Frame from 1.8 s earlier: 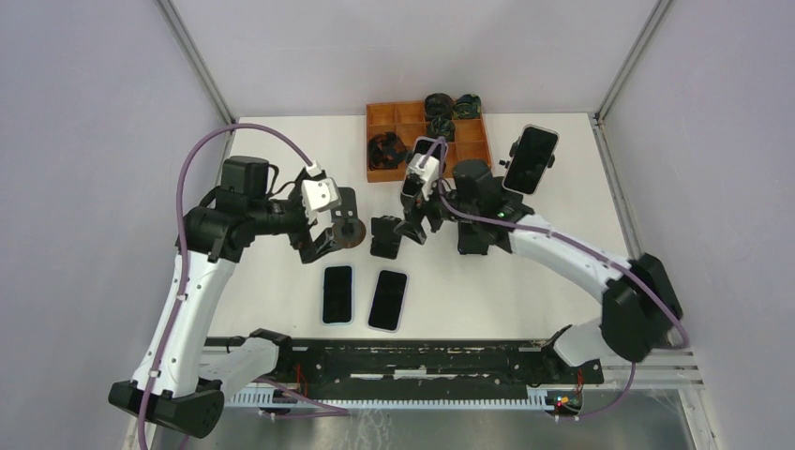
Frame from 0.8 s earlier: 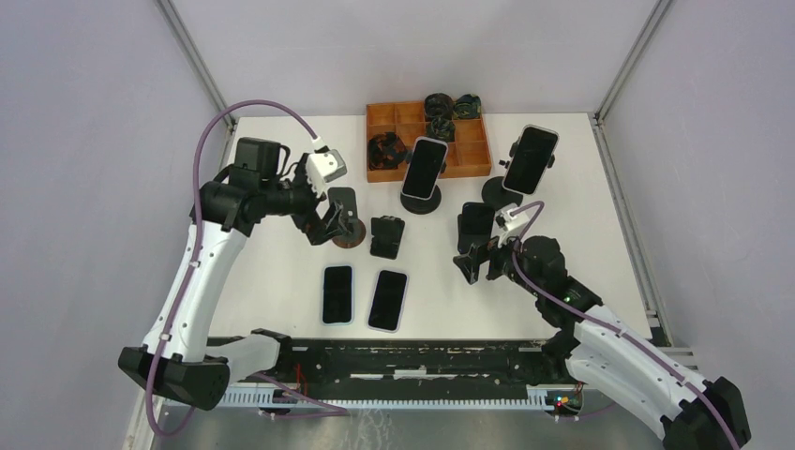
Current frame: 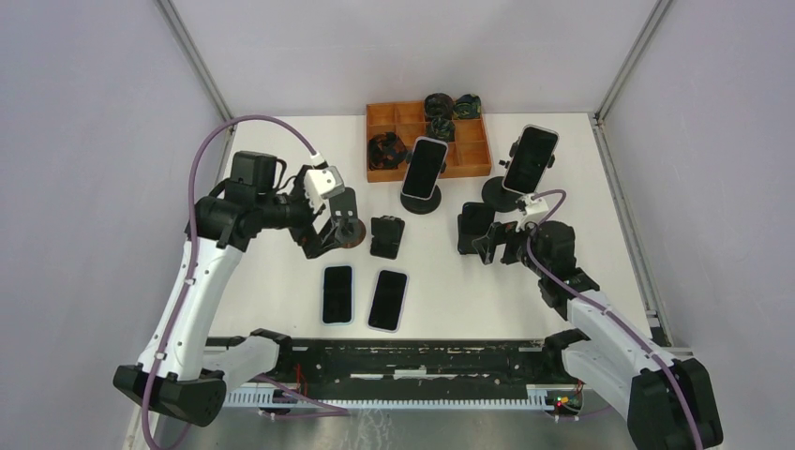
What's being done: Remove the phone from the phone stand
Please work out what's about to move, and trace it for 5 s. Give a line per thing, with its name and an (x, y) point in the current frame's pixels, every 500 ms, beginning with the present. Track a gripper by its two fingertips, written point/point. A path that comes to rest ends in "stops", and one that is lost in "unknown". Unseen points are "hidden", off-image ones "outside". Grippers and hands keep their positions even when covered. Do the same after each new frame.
black phone: (476, 227) (476, 227) (476, 227) (476, 227) (470, 227) (468, 227) (467, 227) (452, 246) (427, 273) (391, 269) (369, 266)
black folding phone stand: (475, 232) (475, 232) (475, 232) (475, 232) (469, 234) (467, 236) (464, 238) (443, 258) (410, 286) (371, 285) (351, 282)
robot's left gripper: (326, 209)/(343, 242) (325, 214)/(340, 249) (324, 222)/(336, 261) (324, 223)/(335, 261) (324, 223)/(336, 260) (324, 227)/(336, 263) (325, 232)/(336, 269) (337, 234)/(346, 273) (343, 232)/(349, 274) (346, 232)/(350, 276) (347, 237)/(350, 276)
robot's right gripper: (474, 241)/(502, 234) (469, 244)/(494, 235) (466, 242)/(488, 234) (468, 237)/(484, 232) (466, 236)/(474, 233) (459, 243)/(468, 240) (459, 237)/(463, 235) (433, 263)/(434, 260) (415, 299)/(412, 294) (377, 293)/(374, 289) (365, 294)/(362, 290)

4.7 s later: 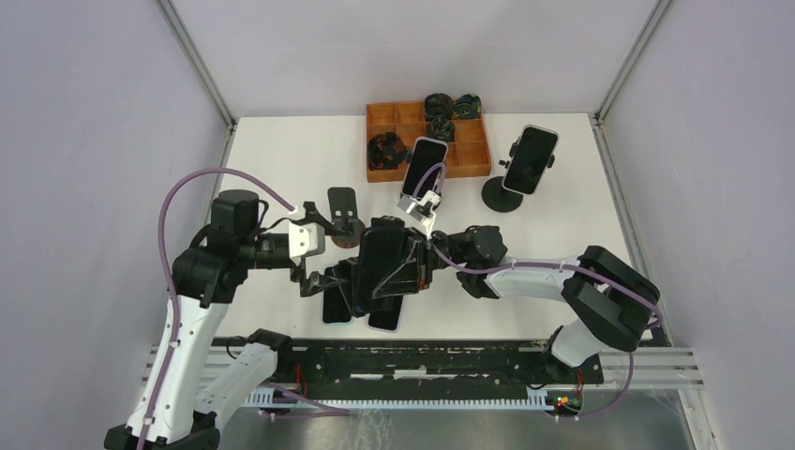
black phone: (376, 265) (364, 266) (355, 256) (364, 261) (374, 266) (407, 266) (434, 304) (430, 303) (429, 302) (423, 302) (420, 302)
black folding phone stand: (356, 283) (347, 281) (339, 276) stops
robot's left gripper: (346, 234)/(349, 278) (348, 239)/(350, 273) (347, 252)/(347, 259) stops
robot's right gripper: (371, 293)/(368, 289) (357, 292)/(354, 288) (346, 283)/(343, 279) (363, 264)/(358, 251) (372, 262)/(370, 259) (409, 266)/(408, 262) (430, 308)/(431, 306) (423, 302)/(432, 295) (431, 278)/(455, 266) (427, 303)/(444, 296) (408, 275)/(426, 263)

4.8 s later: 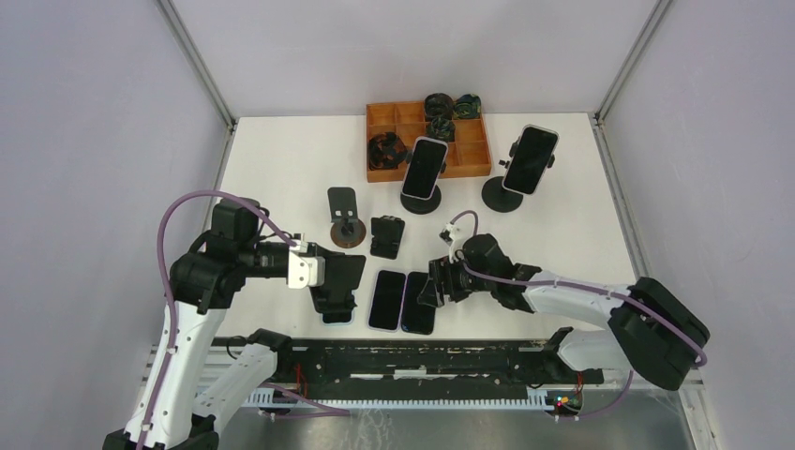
black folding phone stand: (338, 282) (339, 282) (341, 281) (381, 262) (434, 246) (445, 245) (438, 242) stops
robot's left gripper: (345, 256)/(345, 261) (347, 256)/(347, 261) (348, 255)/(347, 260) (348, 233)/(346, 280) (346, 229)/(345, 276) (345, 228)/(345, 274) (344, 227)/(344, 273) (345, 227)/(345, 272) (345, 226)/(345, 272) (346, 225)/(346, 271) (346, 233)/(344, 278)
robot's right gripper: (418, 298)/(437, 290) (379, 282)/(383, 261) (349, 281)/(349, 265) (367, 268)/(367, 268) (437, 245)/(437, 245) (435, 241)/(435, 241) (426, 242)/(426, 241) (433, 240)/(438, 230) (436, 212)/(455, 189) (424, 178)/(446, 163) (419, 154)/(432, 143)

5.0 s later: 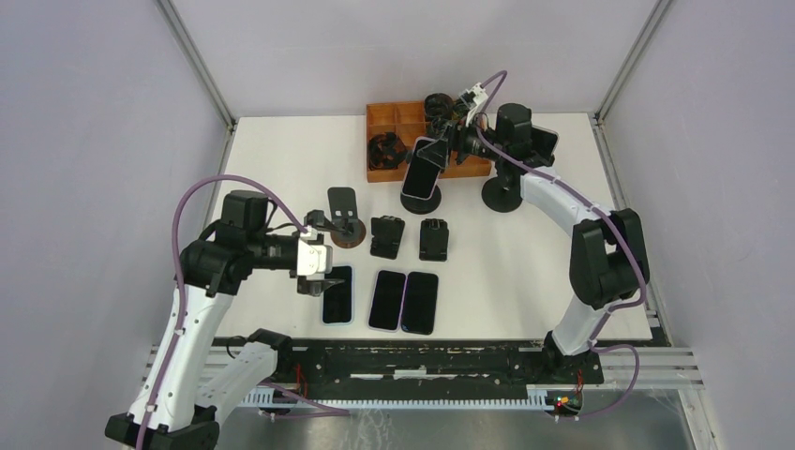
phone in lilac case: (424, 168) (421, 170) (420, 157) (420, 143) (404, 180) (389, 218) (384, 235) (387, 240) (381, 248) (374, 260) (371, 269)
black round-base phone stand: (422, 185) (422, 188) (416, 174) (410, 161) (396, 200) (381, 240) (373, 257) (370, 262) (363, 260) (353, 263) (345, 272)
robot's left gripper: (346, 233)/(344, 278) (346, 235)/(344, 280) (347, 231)/(346, 275) (354, 203)/(360, 245) (368, 191)/(370, 236) (375, 220)/(370, 263) (363, 239)/(357, 287) (367, 229)/(365, 277) (387, 230)/(383, 264) (379, 248)/(378, 257) (375, 257)/(373, 266)
robot's right gripper: (418, 153)/(431, 142) (418, 155)/(422, 150) (416, 149)/(418, 148) (428, 121)/(429, 118) (409, 180)/(408, 177) (384, 192)/(382, 189) (376, 213)/(375, 210) (386, 208)/(384, 204) (364, 210)/(362, 207) (382, 228)/(374, 215) (386, 251)/(378, 231)

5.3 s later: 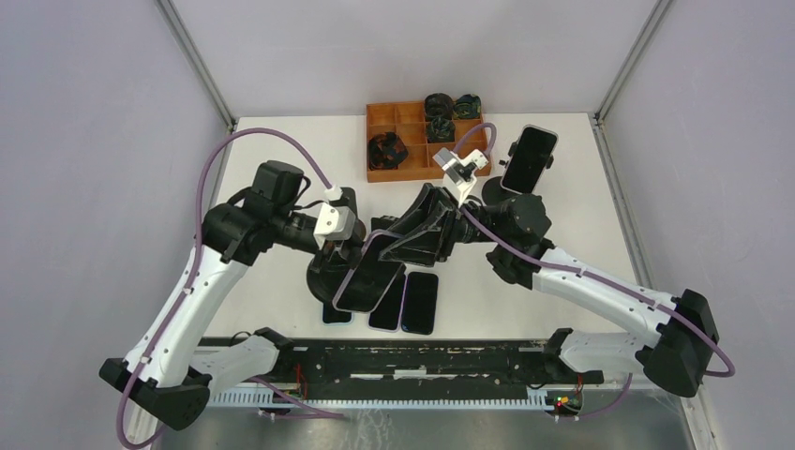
phone in lilac case: (370, 271) (375, 266) (381, 259) (401, 221) (434, 235) (448, 275) (458, 305) stops
black round-base phone stand: (344, 273) (344, 271) (343, 270) (323, 297) (327, 287) (327, 285) (329, 283) (332, 280) (341, 268) (348, 261) (350, 263)
robot's left gripper: (375, 259)/(373, 268) (374, 261)/(372, 270) (371, 265)/(368, 274) (354, 290)/(351, 299) (355, 281)/(352, 290) (358, 277)/(355, 286) (358, 276)/(355, 285) (360, 271)/(357, 281) (372, 251)/(371, 260) (375, 249)/(373, 258) (376, 255)/(374, 264)
robot's right gripper: (379, 252)/(374, 241) (378, 244)/(376, 240) (387, 231)/(386, 228) (410, 197)/(409, 193) (436, 204)/(437, 201) (453, 282)/(455, 280) (450, 277)/(457, 273) (458, 264)/(479, 256) (441, 246)/(458, 233) (387, 261)/(389, 232) (368, 277)/(370, 256)

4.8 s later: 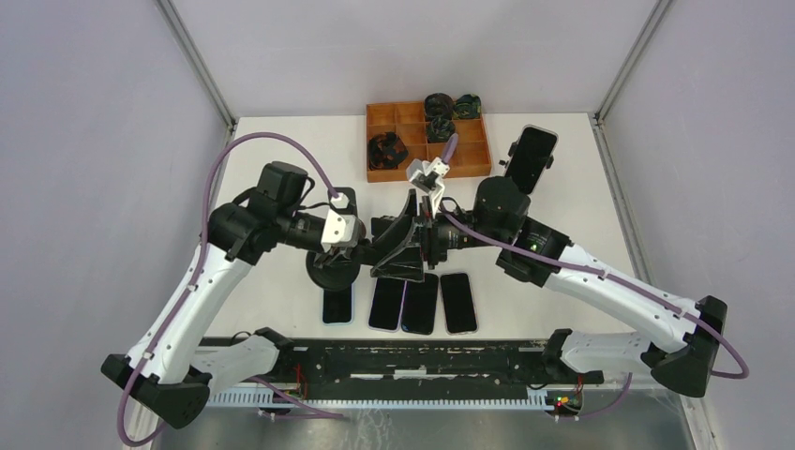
black round-base phone stand: (349, 262) (352, 264) (383, 216) (381, 170) (380, 169) (376, 176) (373, 181) (370, 186) stops
phone in clear case: (529, 159) (529, 159) (529, 159) (529, 159) (529, 159) (529, 159) (529, 159) (529, 159) (529, 159) (525, 159) (511, 154)
robot's left gripper: (375, 252)/(373, 261) (377, 253)/(375, 262) (375, 221)/(372, 266) (341, 187)/(358, 227) (339, 197)/(357, 235) (341, 199)/(358, 237) (343, 200)/(359, 239) (344, 202)/(360, 239) (346, 209)/(360, 247) (347, 214)/(359, 252) (349, 226)/(355, 266)
robot's right gripper: (371, 272)/(371, 250) (362, 262)/(364, 255) (385, 221)/(390, 211) (368, 155)/(377, 147) (374, 154)/(382, 149) (362, 167)/(370, 163) (356, 169)/(377, 157) (403, 123)/(436, 108) (518, 131)/(558, 129) (525, 148)/(556, 149) (522, 137)/(528, 136)

